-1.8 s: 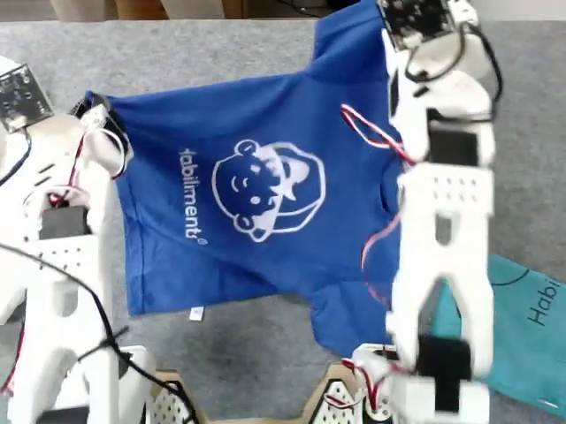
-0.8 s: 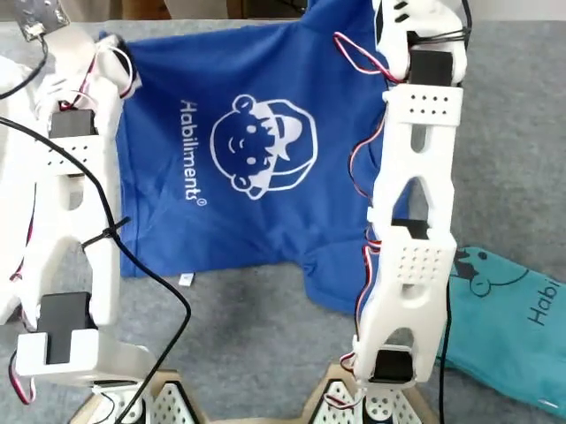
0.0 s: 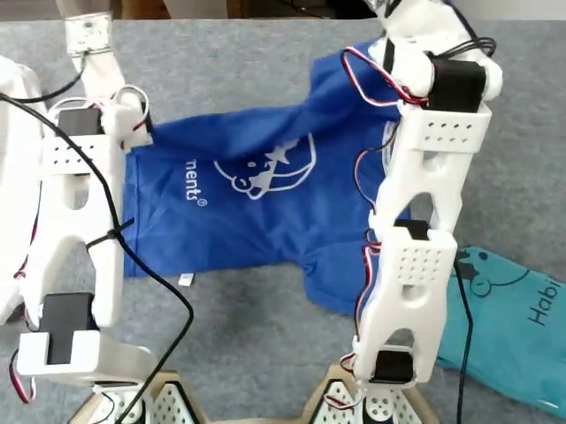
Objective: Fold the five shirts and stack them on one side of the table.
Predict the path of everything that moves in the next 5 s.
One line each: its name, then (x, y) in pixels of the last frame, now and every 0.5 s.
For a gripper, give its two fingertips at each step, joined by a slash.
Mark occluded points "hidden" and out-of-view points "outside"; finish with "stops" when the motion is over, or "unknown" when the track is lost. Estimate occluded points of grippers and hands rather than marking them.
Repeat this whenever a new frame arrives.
blue t-shirt: (283, 183) (285, 194) (285, 208) (283, 216) (281, 216) (281, 201) (282, 185) (283, 203) (283, 215) stops
left gripper: (141, 140)/(136, 141) (149, 177)/(143, 178) (154, 191)/(149, 193) (147, 189)/(141, 191) (149, 159)/(143, 161) (142, 128)/(137, 131) (135, 103)/(130, 106) (145, 150)/(139, 152) (153, 190)/(147, 191) (147, 219)/(141, 220) (144, 233)/(139, 234)
right gripper: (394, 60)/(400, 57) (404, 78)/(409, 75) (413, 110)/(418, 108) (422, 155)/(427, 152) (410, 184)/(416, 181) (428, 132)/(433, 130) (441, 93)/(446, 90) (438, 119)/(443, 116) (431, 163)/(436, 160) (435, 207)/(440, 204) (432, 243)/(438, 240)

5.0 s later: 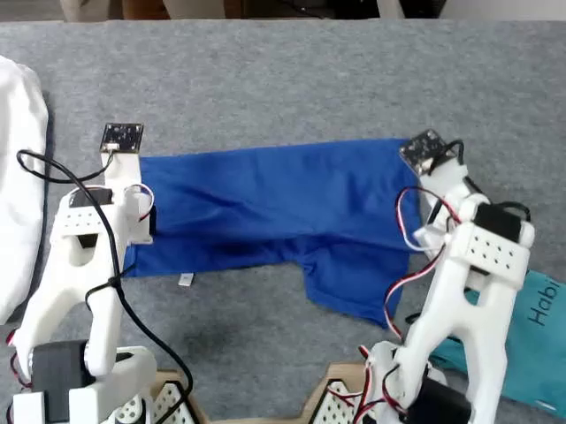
left gripper: (144, 233)/(139, 234) (144, 237)/(139, 238) (143, 239)/(138, 240) (149, 247)/(136, 248) (159, 261)/(140, 262) (134, 201)/(115, 207) (164, 181)/(146, 190) (180, 183)/(165, 192) (174, 181)/(164, 187) (172, 181)/(164, 186) (165, 178)/(157, 183)
right gripper: (432, 243)/(438, 240) (420, 272)/(425, 269) (416, 284)/(421, 281) (413, 284)/(423, 279) (394, 253)/(409, 243) (360, 238)/(376, 231) (353, 242)/(369, 233) (344, 260)/(360, 250) (336, 287)/(353, 277) (347, 261)/(364, 252) (370, 186)/(386, 179)

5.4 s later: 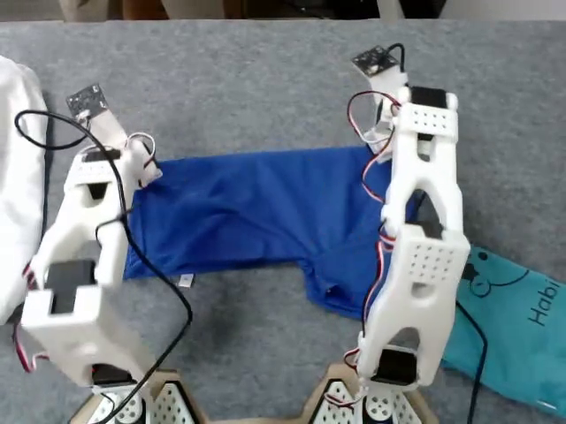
left gripper: (153, 178)/(146, 181) (149, 172)/(142, 176) (152, 181)/(146, 183) (156, 189)/(149, 191) (162, 232)/(155, 233) (151, 254)/(145, 255) (150, 209)/(144, 211) (147, 184)/(141, 185) (141, 179)/(135, 181) (134, 168)/(127, 170) (141, 182)/(134, 185)
right gripper: (379, 160)/(393, 155) (386, 164)/(394, 161) (394, 158)/(402, 155) (402, 152)/(409, 148) (396, 197)/(404, 193) (405, 210)/(413, 207) (410, 188)/(418, 185) (406, 175)/(414, 171) (401, 168)/(409, 164) (409, 144)/(417, 140) (417, 176)/(425, 170)

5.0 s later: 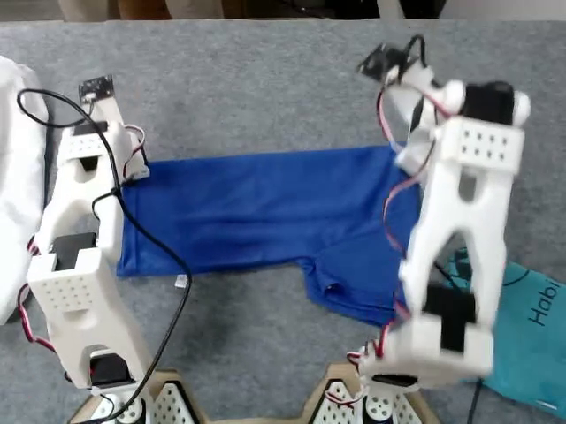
right gripper: (417, 176)/(425, 170) (389, 265)/(395, 249) (359, 292)/(362, 265) (345, 299)/(348, 270) (344, 298)/(346, 269) (336, 298)/(339, 269) (331, 294)/(334, 266) (333, 299)/(336, 271) (346, 309)/(348, 280) (345, 319)/(347, 290) (343, 313)/(344, 291)

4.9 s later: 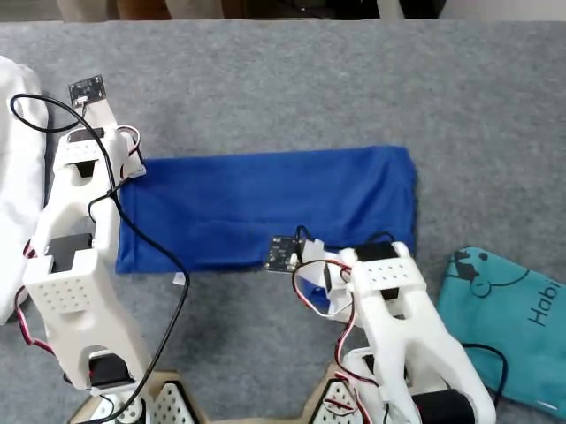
blue t-shirt: (276, 220) (274, 223) (271, 219) (267, 214) (264, 210) stops
left gripper: (139, 179)/(133, 182) (139, 179)/(133, 182) (139, 179)/(133, 182) (139, 179)/(133, 182) (139, 179)/(133, 182) (139, 179)/(133, 182) (133, 177)/(125, 180) (122, 173)/(113, 176) (112, 169)/(101, 172) (134, 197)/(110, 202) (138, 219)/(111, 223)
right gripper: (342, 314)/(344, 289) (345, 305)/(346, 298) (345, 264)/(346, 257) (345, 223)/(346, 216) (343, 193)/(345, 184) (336, 206)/(340, 189) (338, 201)/(345, 184) (347, 183)/(355, 171) (356, 165)/(365, 158) (401, 159)/(409, 154) (412, 158)/(420, 154)

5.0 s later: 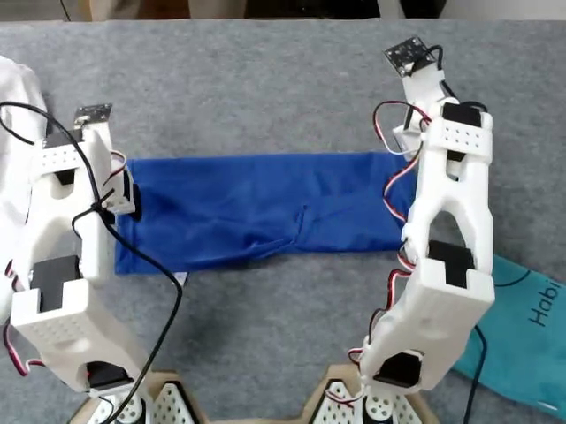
blue t-shirt: (264, 210) (264, 210) (258, 209) (253, 207) (250, 205) (246, 203) (255, 203) (264, 203) (272, 202) stops
left gripper: (138, 219)/(111, 223) (138, 224)/(111, 227) (125, 221)/(114, 223) (148, 204)/(141, 204) (181, 182)/(174, 182) (213, 161)/(207, 159) (252, 174)/(246, 172) (291, 187)/(285, 184) (327, 196)/(321, 193) (340, 197)/(323, 193) (305, 177)/(286, 173)
right gripper: (412, 158)/(420, 154) (412, 158)/(420, 154) (411, 160)/(419, 156) (414, 159)/(422, 155) (418, 157)/(426, 154) (423, 155)/(431, 152) stops

